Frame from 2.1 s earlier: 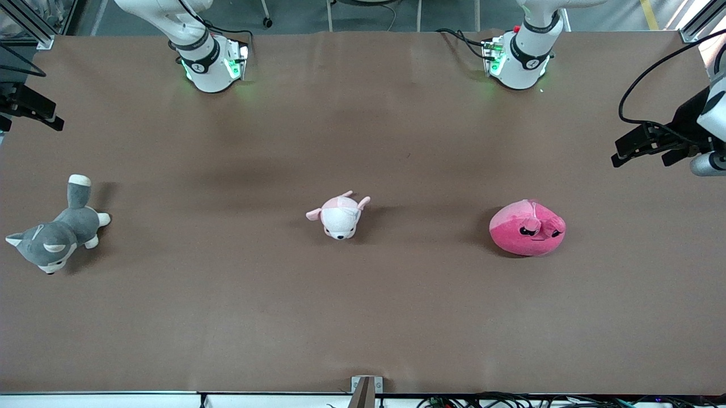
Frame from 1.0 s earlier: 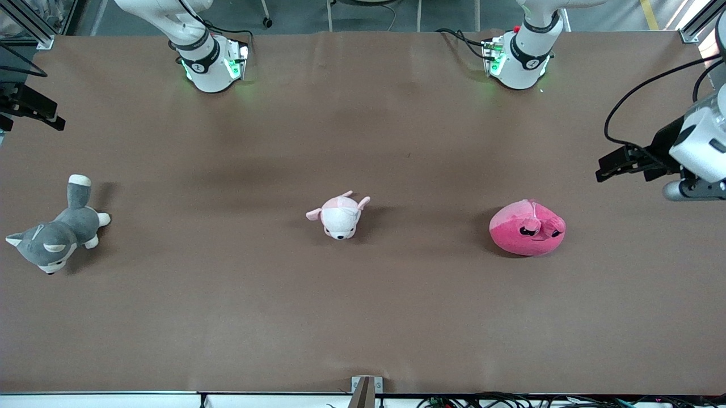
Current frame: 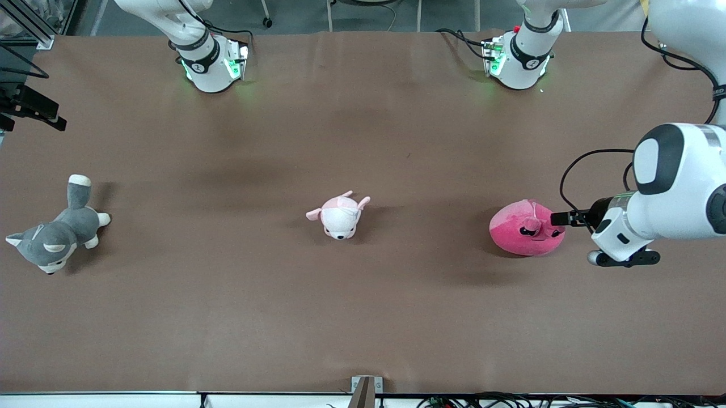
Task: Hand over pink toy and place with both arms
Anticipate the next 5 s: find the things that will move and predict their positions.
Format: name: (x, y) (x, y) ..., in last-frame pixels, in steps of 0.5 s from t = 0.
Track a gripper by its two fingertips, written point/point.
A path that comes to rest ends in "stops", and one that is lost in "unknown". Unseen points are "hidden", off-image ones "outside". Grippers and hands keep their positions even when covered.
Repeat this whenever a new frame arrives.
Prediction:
round bright pink plush toy: (528, 228) (528, 228) (528, 228) (520, 223) (499, 210) (478, 198) (438, 178) (361, 145) (326, 127) stops
robot's left gripper: (554, 220)/(589, 218) (546, 228)/(579, 226) (546, 228)/(574, 226) (553, 227)/(563, 226) (557, 226)/(560, 226) (531, 198)/(535, 198) (446, 149)/(450, 148) (351, 111)/(355, 111) (331, 101)/(335, 101) stops
robot's right gripper: (15, 126)/(63, 126) (13, 128)/(61, 128) (13, 129)/(61, 129) (16, 135)/(64, 134) (16, 135)/(64, 134) (8, 134)/(56, 134) (18, 168)/(61, 172) (73, 161)/(106, 176) (150, 114)/(173, 145) (238, 86)/(254, 120) (286, 78)/(299, 110)

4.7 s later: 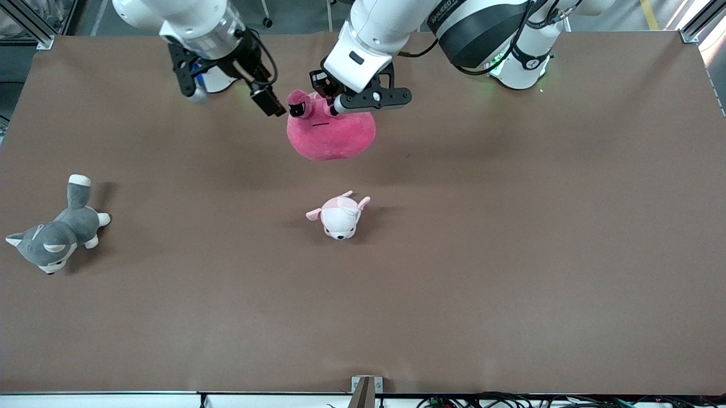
round bright pink plush toy: (330, 127) (328, 128) (327, 129) (325, 130) (322, 130) (284, 152) (239, 178) (205, 202) (206, 216) (206, 220) (203, 221)
robot's left gripper: (328, 101)/(333, 101) (327, 100)/(331, 100) (326, 100)/(331, 100) (326, 101)/(330, 100) (324, 101)/(329, 101) (319, 102)/(331, 101) (328, 81)/(371, 79) (432, 57)/(481, 60) (518, 76)/(568, 80) (588, 115)/(640, 114) (634, 144)/(684, 146)
robot's right gripper: (267, 79)/(281, 112) (297, 82)/(309, 112) (300, 90)/(310, 116) (298, 92)/(308, 114) (293, 107)/(296, 112) (282, 114)/(285, 119) (221, 152)/(224, 157) (174, 190)/(177, 194) (178, 206)/(180, 209) (175, 206)/(183, 217) (105, 219)/(138, 225)

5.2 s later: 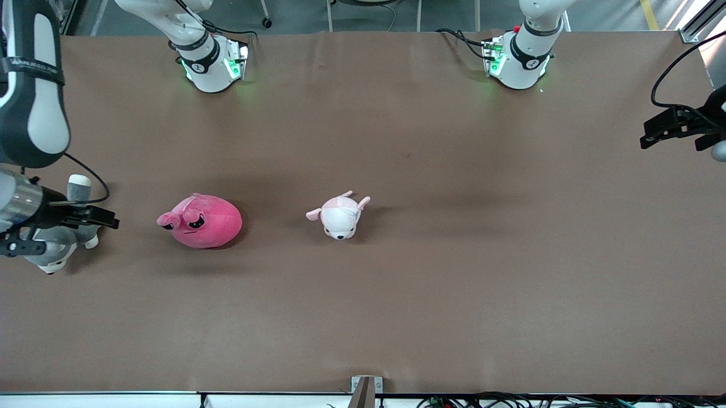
robot's left gripper: (643, 144)/(694, 146) (663, 141)/(717, 144) (660, 154)/(712, 158) (653, 156)/(704, 160) (651, 156)/(702, 160) (647, 157)/(698, 161) (644, 157)/(695, 161) (647, 156)/(699, 160) stops
robot's right gripper: (80, 224)/(117, 225) (40, 201)/(81, 203) (23, 194)/(68, 197) (20, 182)/(66, 183) (19, 160)/(65, 161) (17, 137)/(63, 137) (13, 131)/(60, 132) (17, 132)/(63, 133) (18, 132)/(64, 132) (15, 126)/(62, 127) (8, 111)/(56, 111)

